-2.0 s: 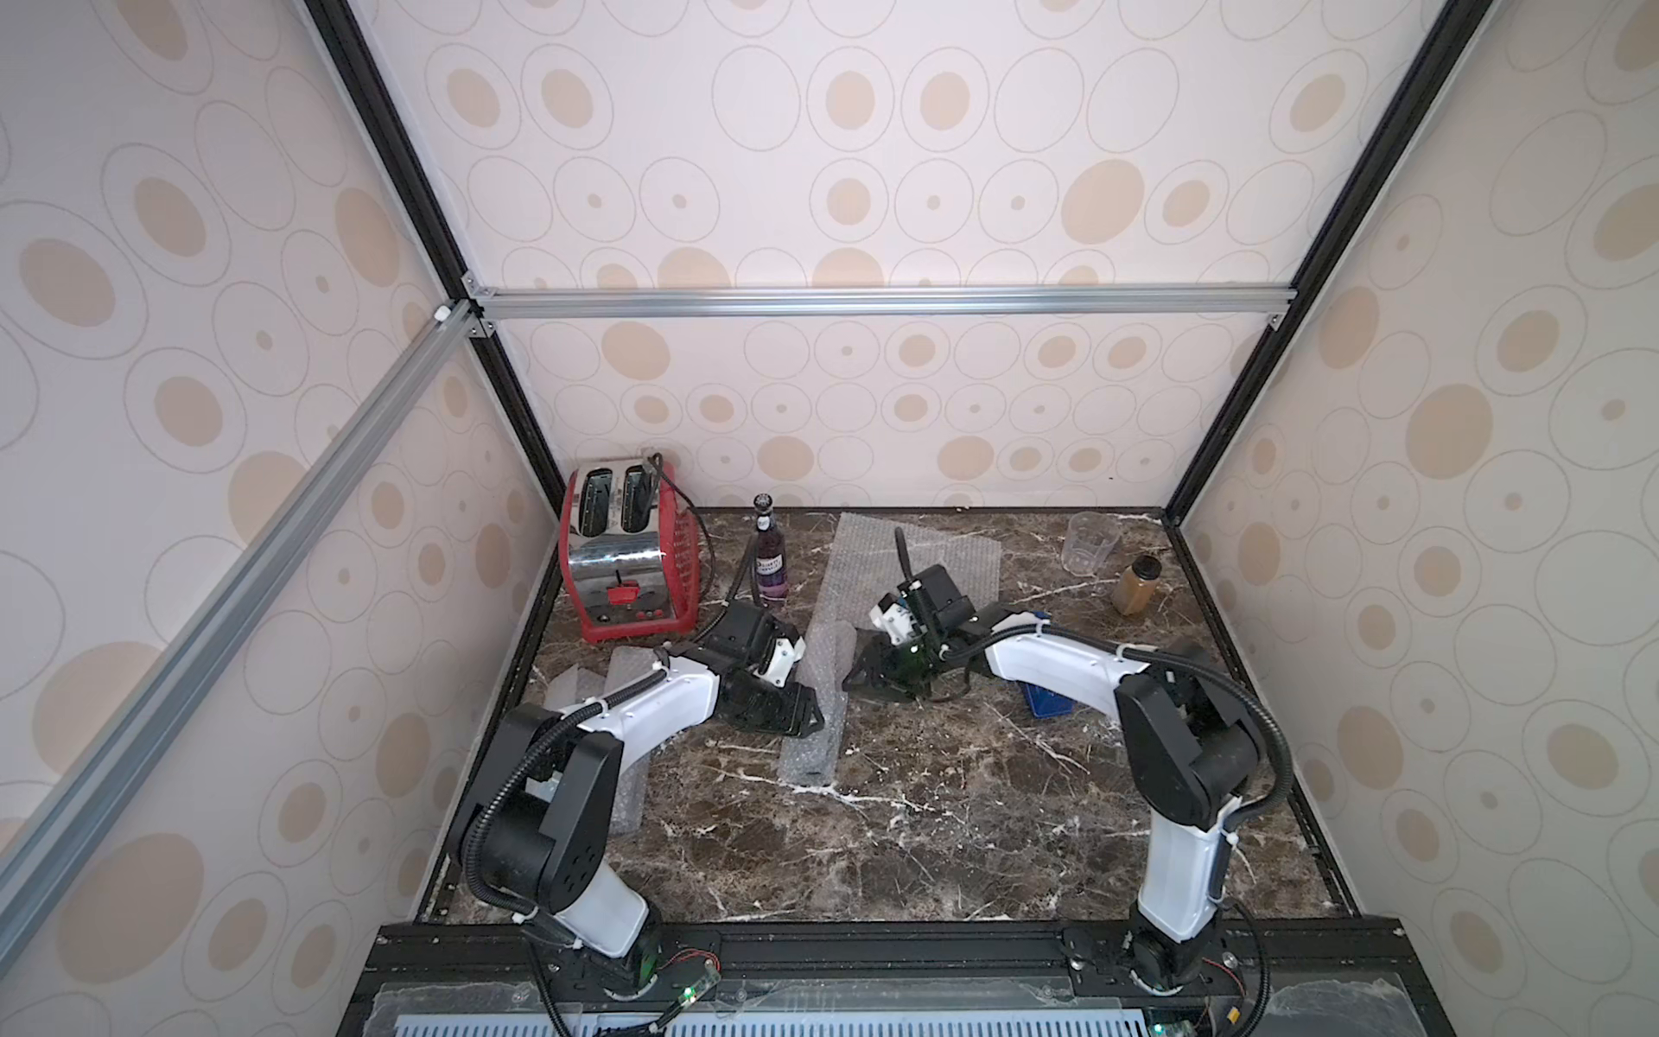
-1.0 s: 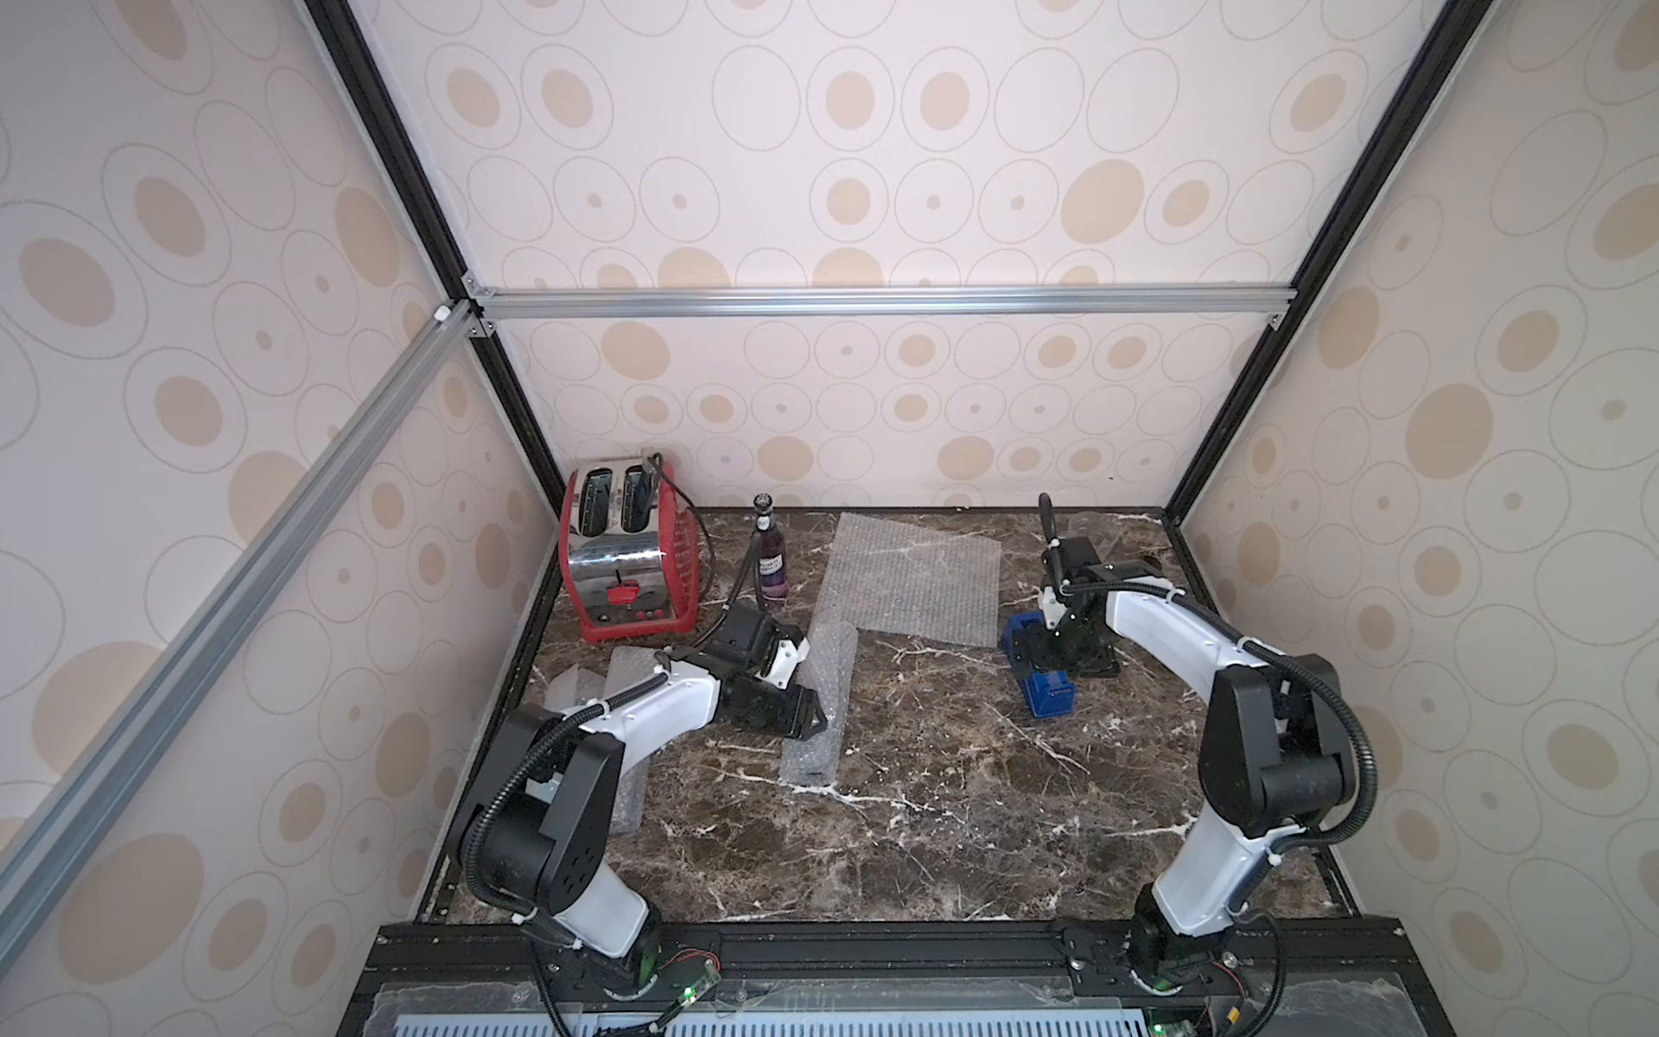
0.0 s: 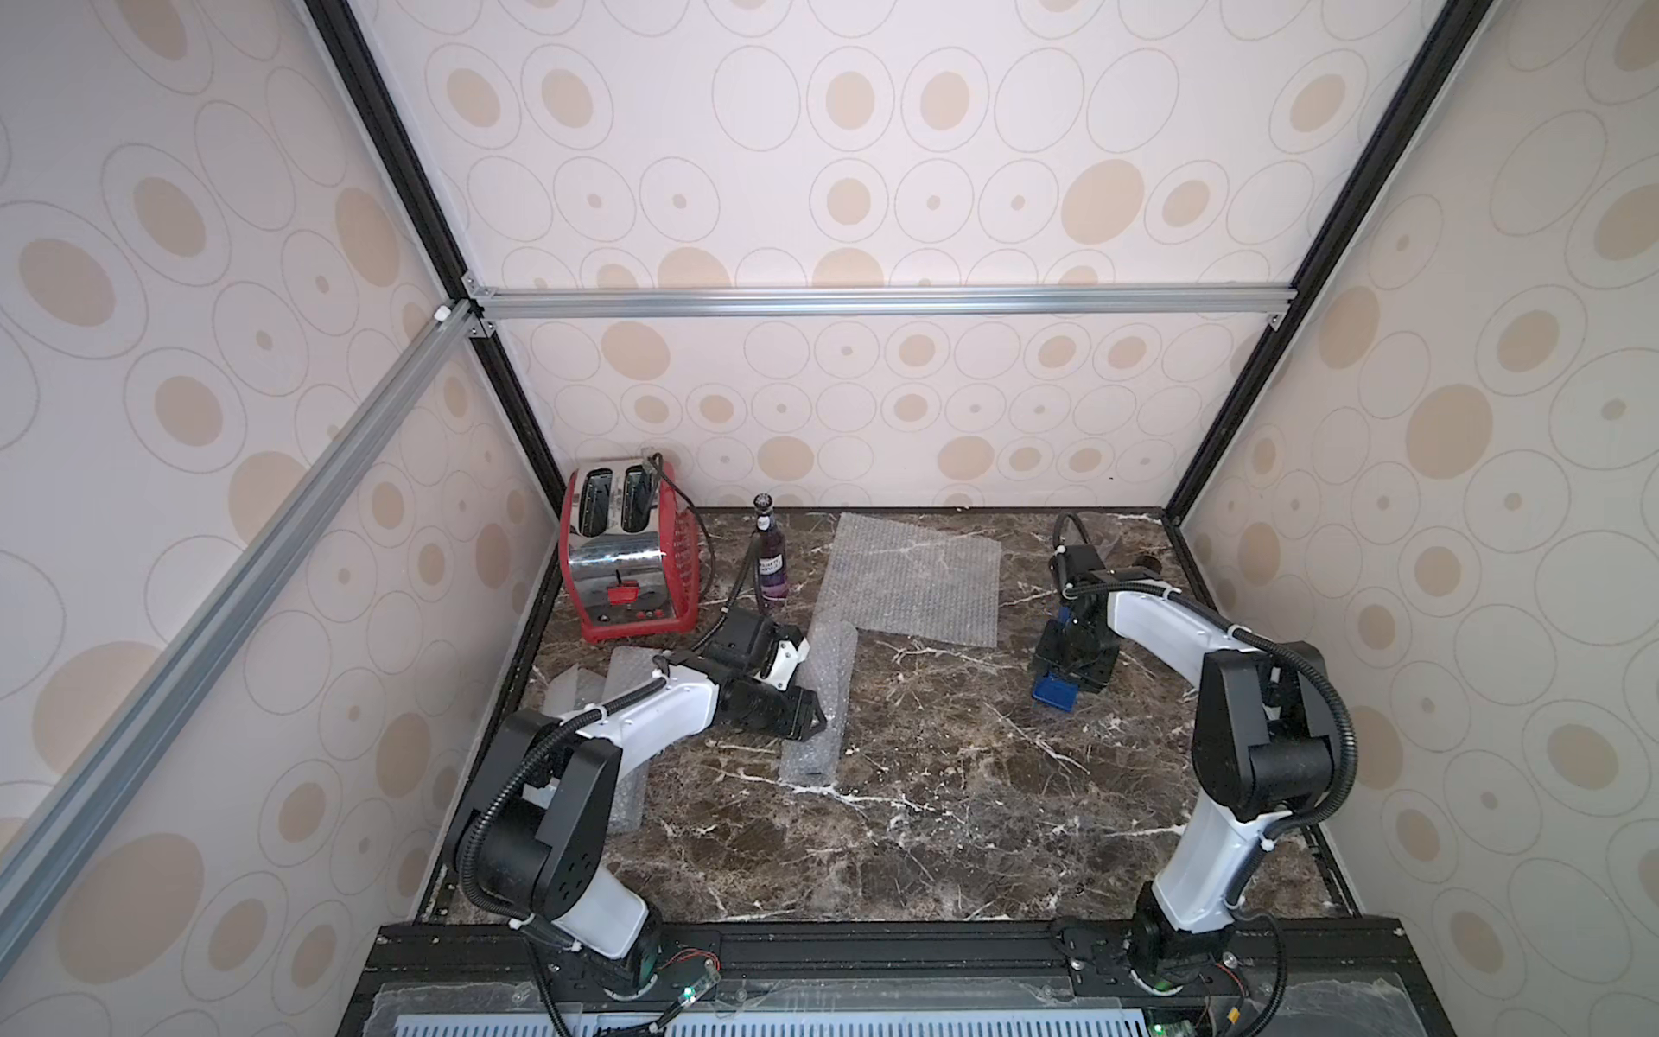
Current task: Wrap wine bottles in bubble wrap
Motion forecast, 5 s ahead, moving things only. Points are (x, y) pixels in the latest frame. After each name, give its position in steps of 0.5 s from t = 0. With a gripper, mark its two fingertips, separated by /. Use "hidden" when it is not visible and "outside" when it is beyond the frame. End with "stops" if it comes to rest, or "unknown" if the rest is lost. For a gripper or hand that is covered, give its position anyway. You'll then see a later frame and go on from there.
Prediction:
robot's right gripper: (1045, 672)/(1078, 687) (1011, 644)/(1060, 683) (1052, 648)/(1073, 675) (1046, 638)/(1054, 656) (1051, 645)/(1058, 662) (1047, 650)/(1049, 655) (1047, 645)/(1048, 647) (1056, 612)/(1056, 614) (1059, 594)/(1059, 595) stops

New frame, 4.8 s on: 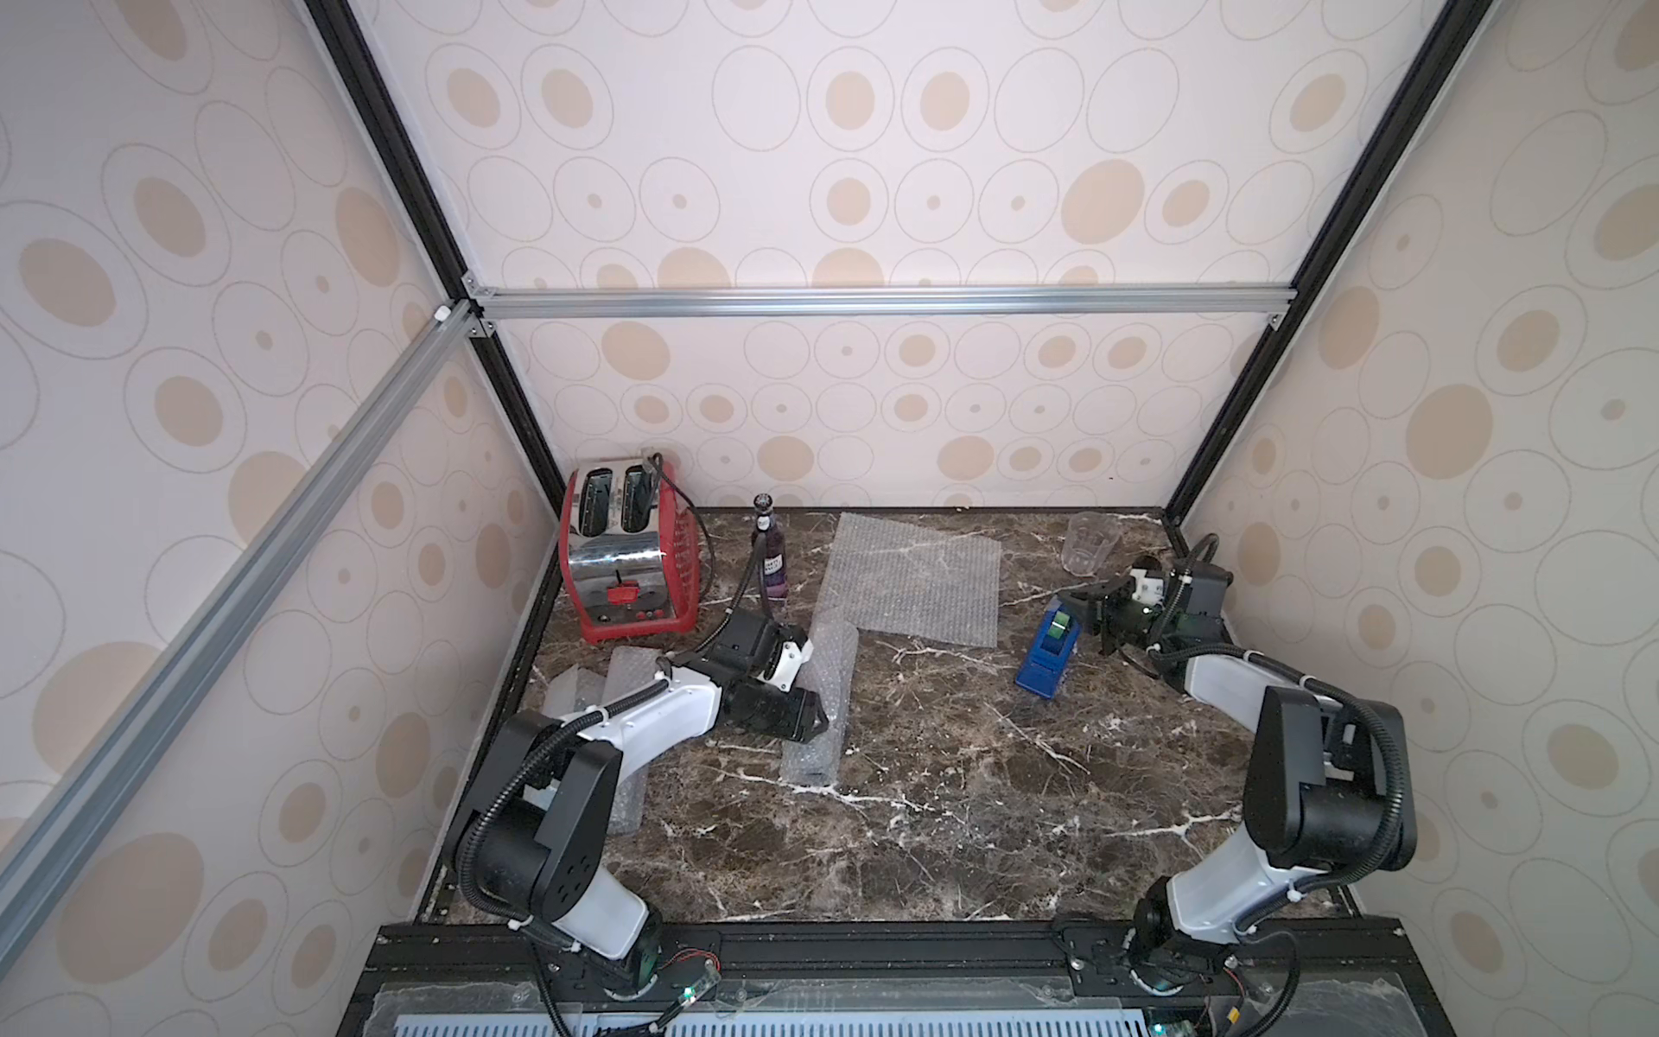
robot's right gripper: (1060, 593)/(1060, 594) (1062, 593)/(1062, 594) (1043, 645)/(1044, 646) (1030, 689)/(1030, 690) (1033, 693)/(1034, 694) (1031, 692)/(1032, 694) (1026, 736)/(1027, 737) (942, 697)/(943, 699) (867, 683)/(868, 684) (851, 658)/(851, 659) (843, 664)/(843, 665)

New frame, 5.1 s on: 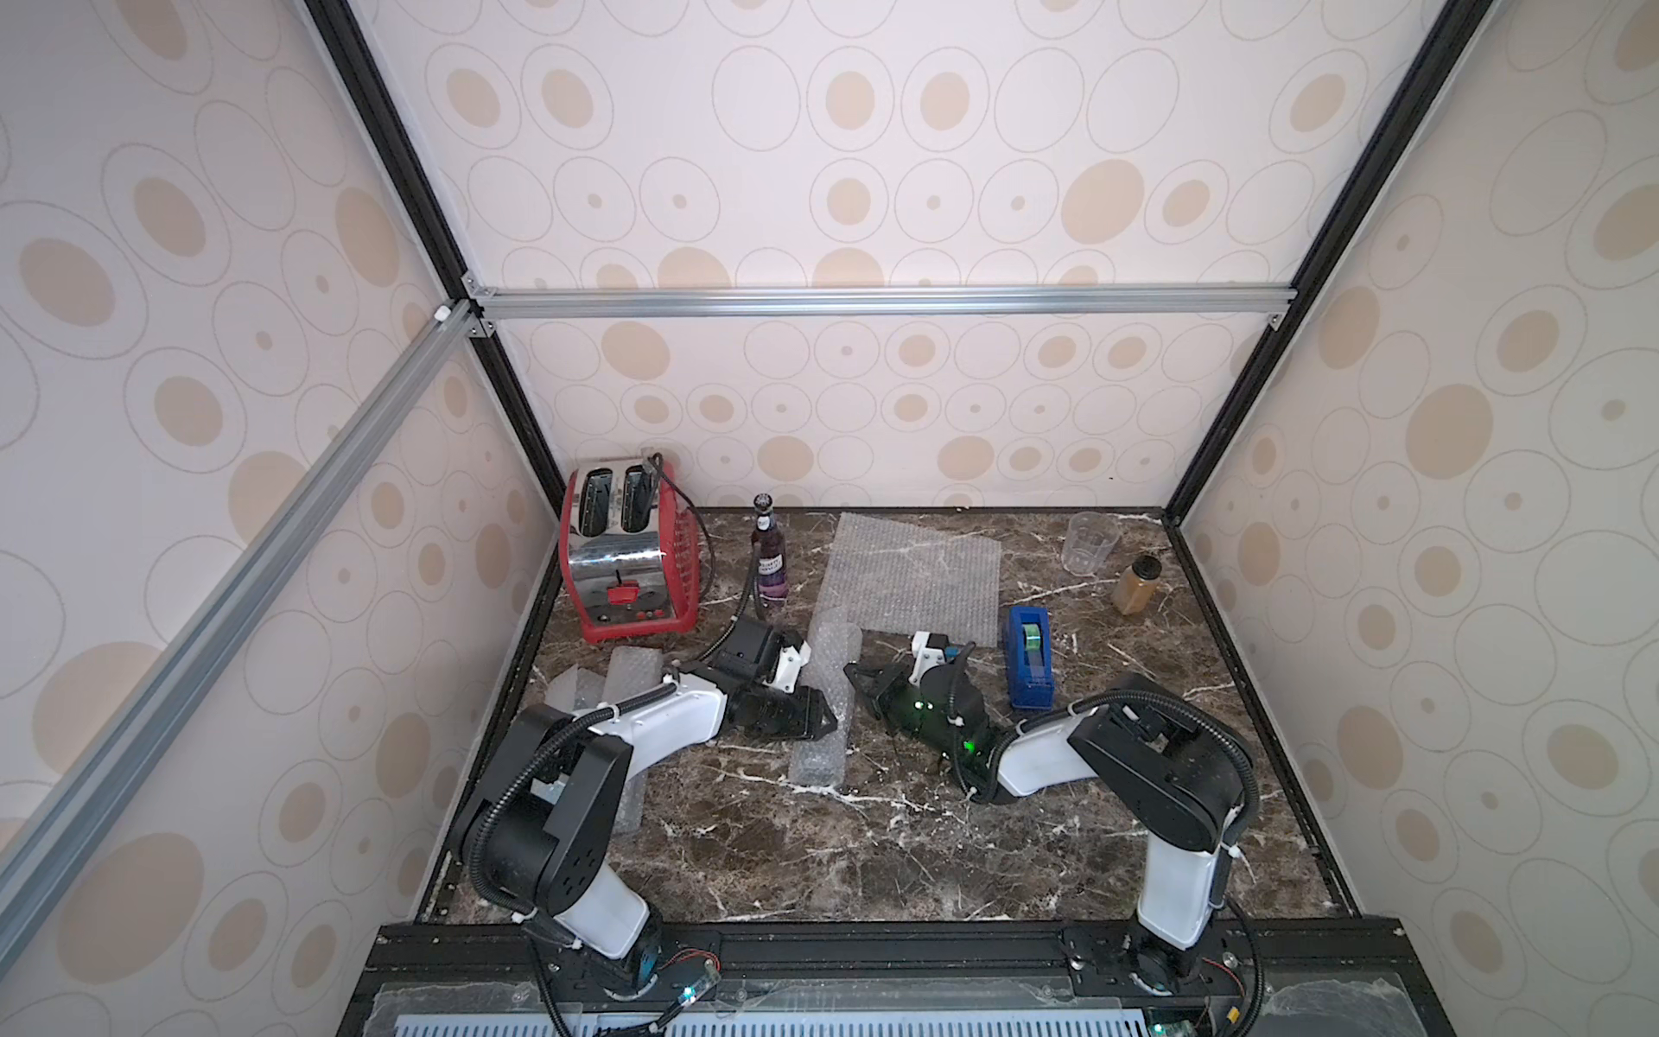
robot's left gripper: (802, 725)/(832, 723) (802, 725)/(832, 723) (802, 725)/(832, 723) (802, 725)/(832, 723) (802, 725)/(832, 723) (802, 725)/(832, 723) (803, 725)/(832, 723) (803, 725)/(832, 724) (800, 724)/(830, 722) (797, 723)/(832, 721) (792, 681)/(850, 678)
robot's right gripper: (845, 668)/(845, 669) (851, 689)/(851, 690) (846, 698)/(847, 700) (857, 690)/(863, 696) (884, 679)/(893, 685) (853, 694)/(862, 697) (847, 698)/(856, 701) (840, 700)/(849, 704) (826, 696)/(841, 702) (841, 697)/(853, 708) (881, 681)/(906, 692)

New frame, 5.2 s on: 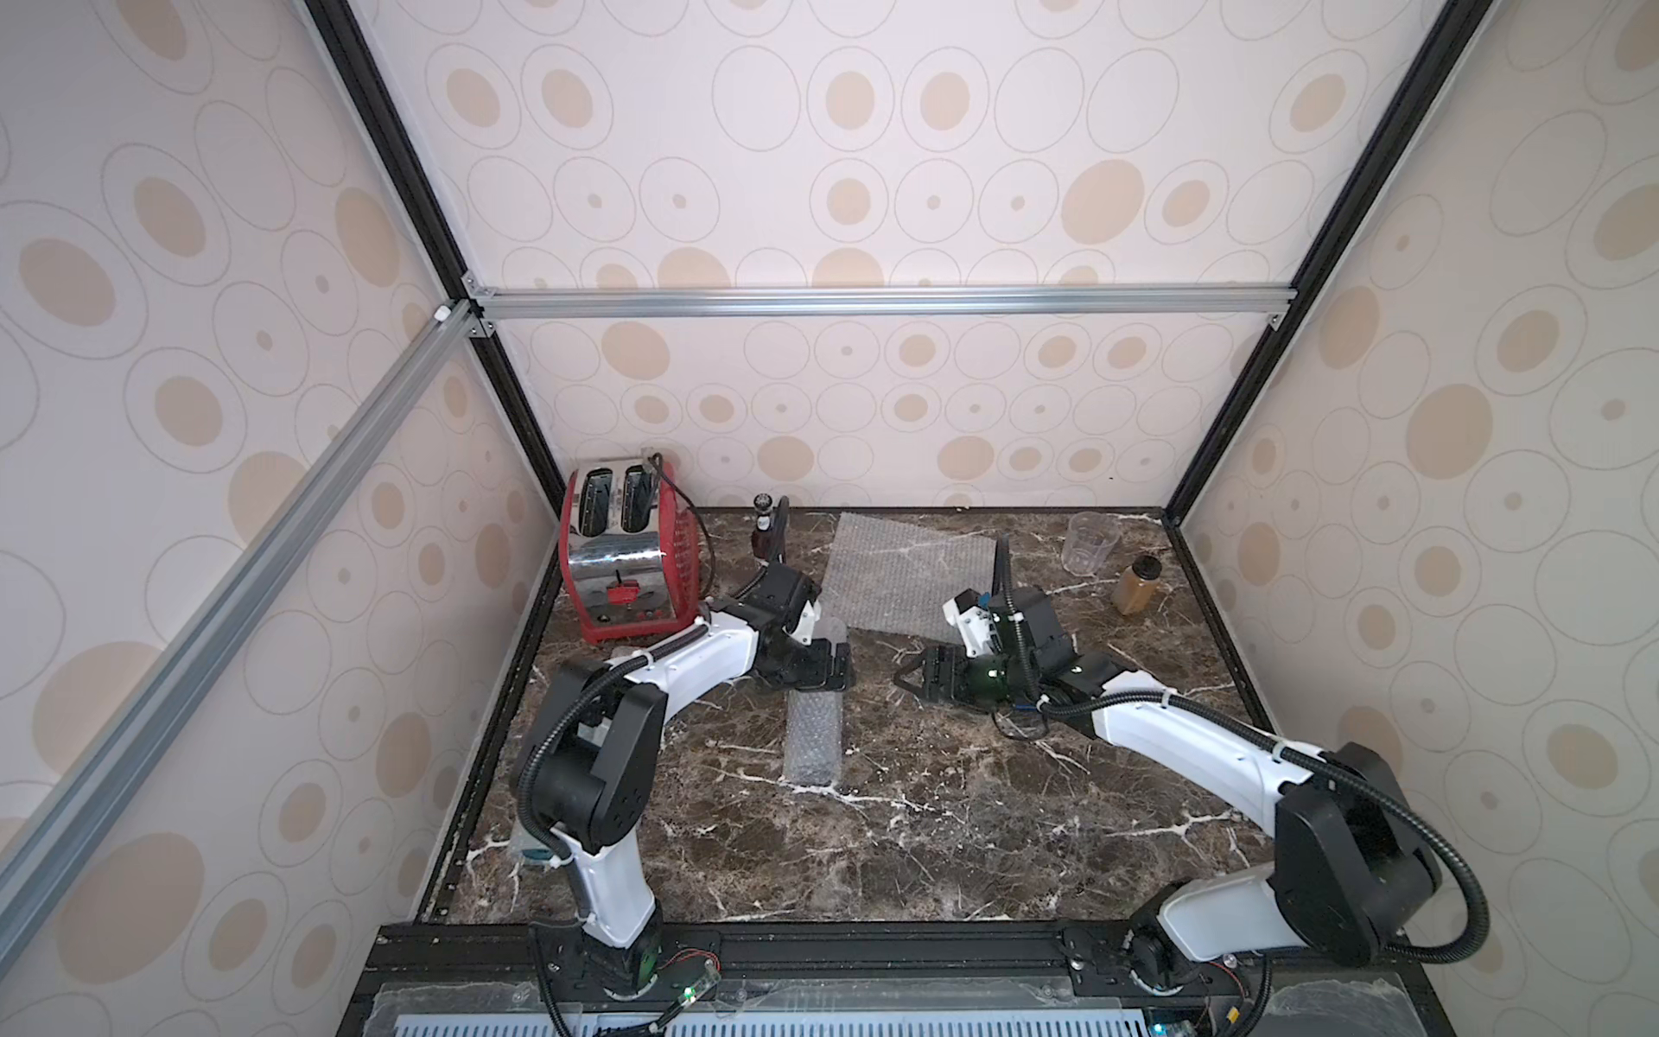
bubble-wrapped clear bottle: (817, 703) (803, 703) (732, 730) (700, 738) stops
bubble wrap sheet: (910, 581) (910, 581) (910, 581) (910, 581) (906, 592) (897, 613) (887, 649) stops
robot's left gripper: (796, 685)/(854, 681) (793, 702)/(827, 703) (711, 731)/(747, 732) (678, 737)/(725, 736) (648, 685)/(716, 689) (651, 667)/(717, 681) (667, 664)/(730, 683) (689, 576)/(747, 596) (735, 512)/(782, 532) (762, 506)/(777, 512) (764, 501)/(779, 507)
robot's right gripper: (896, 678)/(930, 689) (916, 691)/(955, 700) (907, 670)/(950, 677) (887, 617)/(927, 626) (873, 599)/(909, 610) (860, 643)/(895, 652) (862, 688)/(897, 692) (867, 659)/(904, 664) (926, 659)/(967, 661) (940, 655)/(982, 656) (922, 652)/(965, 649)

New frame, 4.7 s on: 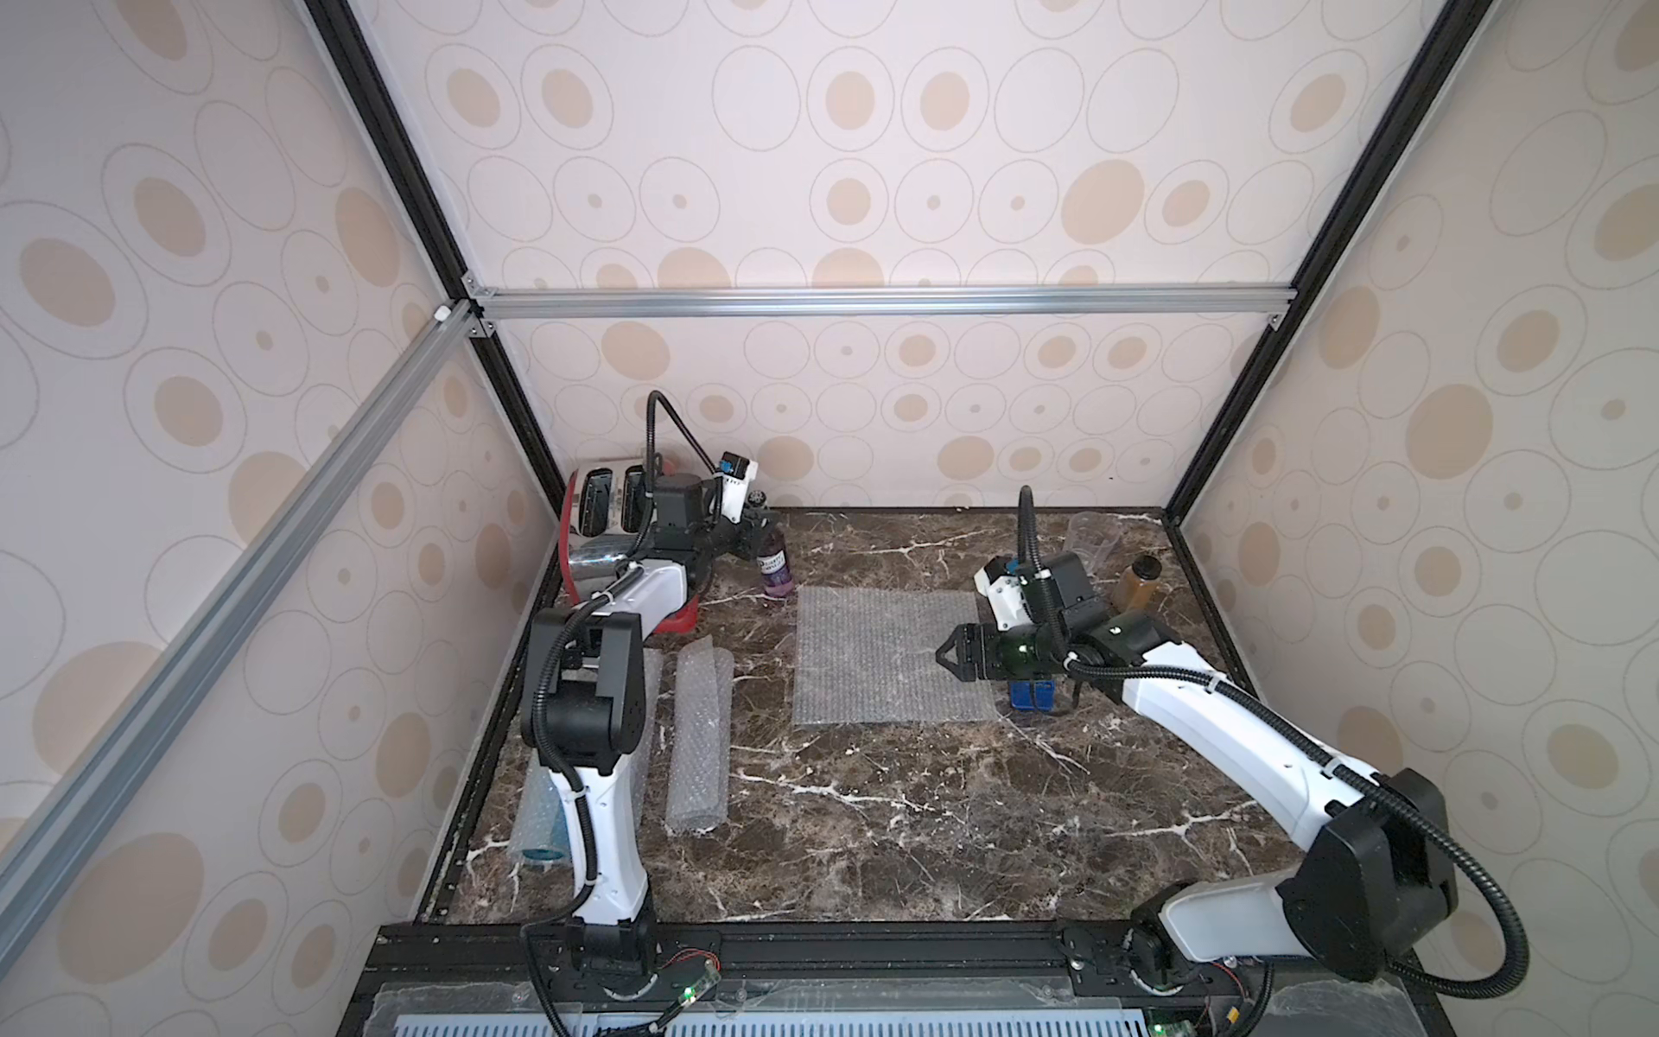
purple wine bottle: (772, 550) (784, 583) (796, 617) (799, 635) (829, 645) (887, 646) stops
robot's left gripper: (764, 506)/(778, 512) (764, 493)/(780, 499) (781, 593)/(794, 593) (786, 579)/(799, 579) (784, 579)/(813, 580) (766, 573)/(811, 575) (771, 601)/(815, 593) (788, 617)/(826, 610) (804, 629)/(841, 621) (831, 637)/(864, 630) (871, 656)/(911, 652)
robot's right gripper: (939, 656)/(981, 656) (889, 663)/(934, 649) (819, 678)/(859, 651) (792, 672)/(815, 654) (800, 683)/(823, 668) (880, 663)/(911, 663) (873, 666)/(904, 671) (874, 672)/(905, 676) (872, 674)/(907, 679) (881, 656)/(923, 662) (951, 655)/(990, 668)

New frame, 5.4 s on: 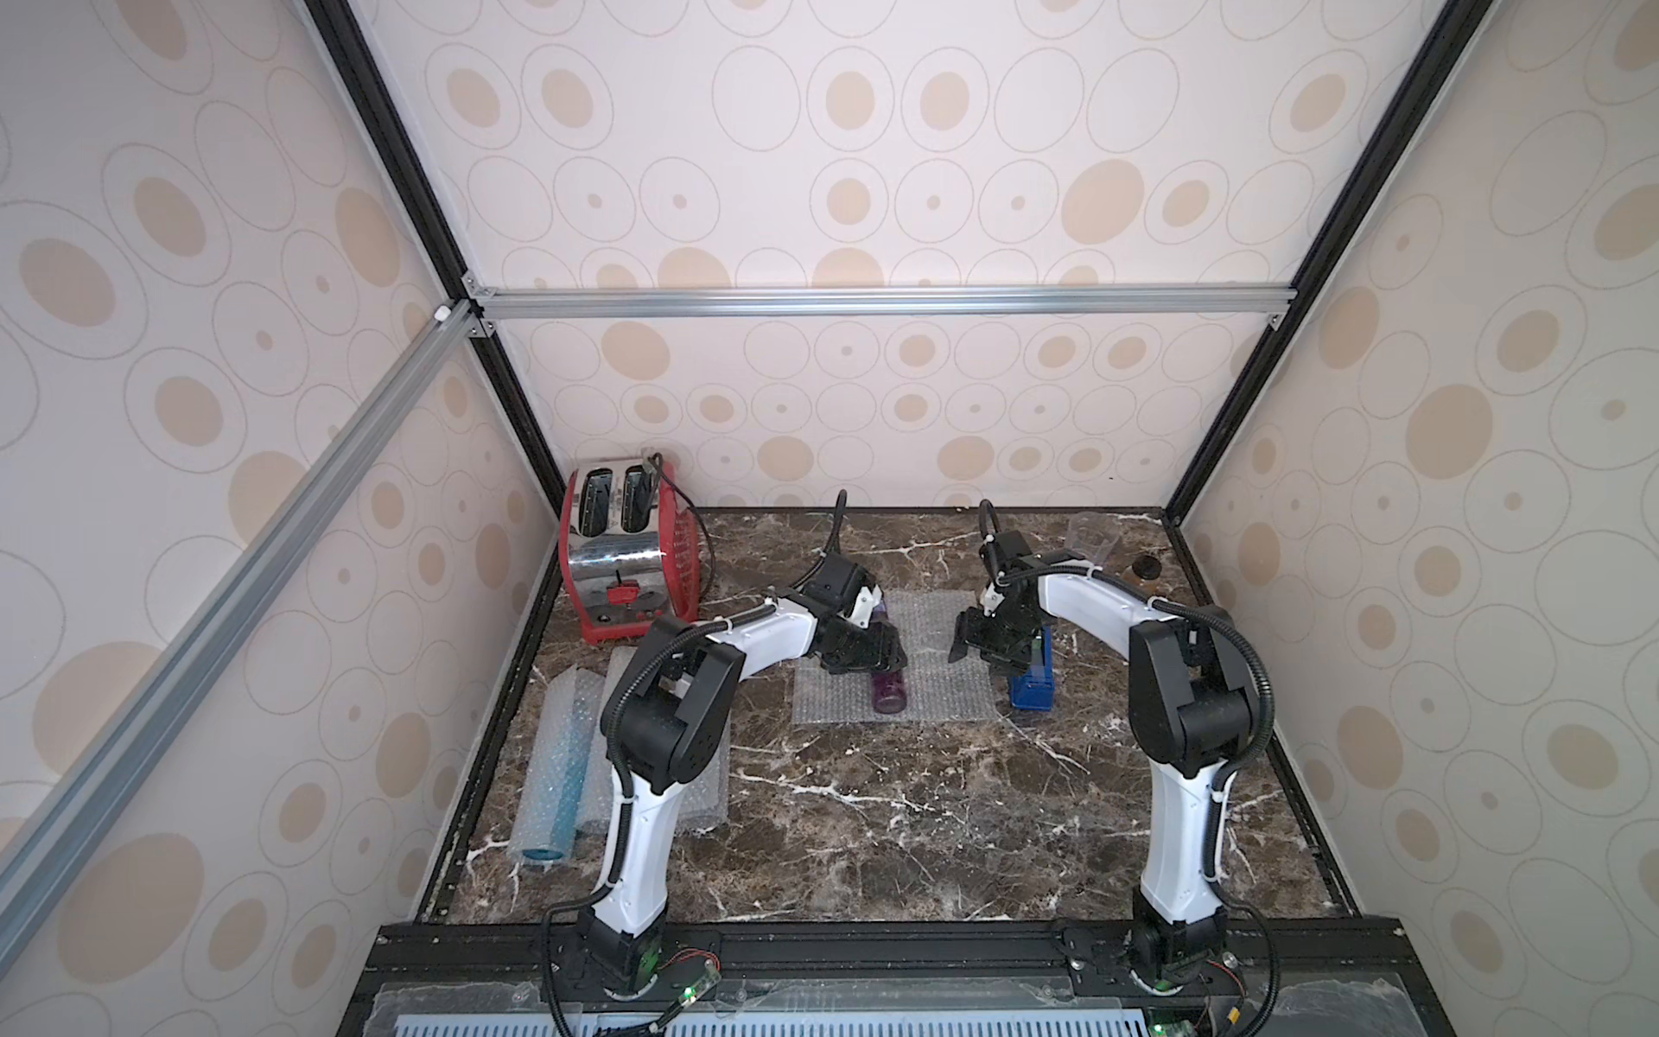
bubble wrap sheet: (892, 656) (890, 660) (881, 661) (873, 657) (864, 654) (859, 651) stops
robot's left gripper: (870, 664)/(906, 662) (870, 665)/(901, 665) (868, 665)/(897, 665) (862, 665)/(892, 667) (859, 649)/(903, 650) (854, 624)/(895, 631) (866, 645)/(896, 655) (862, 649)/(884, 657) (859, 661)/(861, 662) (833, 667)/(835, 667) (835, 675)/(838, 675)
robot's right gripper: (951, 659)/(989, 672) (949, 668)/(987, 682) (942, 671)/(968, 684) (938, 672)/(940, 673) (929, 651)/(930, 652) (893, 634)/(895, 636) (872, 630)/(875, 633) (867, 624)/(869, 627) (857, 615)/(872, 630) (884, 632)/(912, 651) (867, 660)/(904, 683)

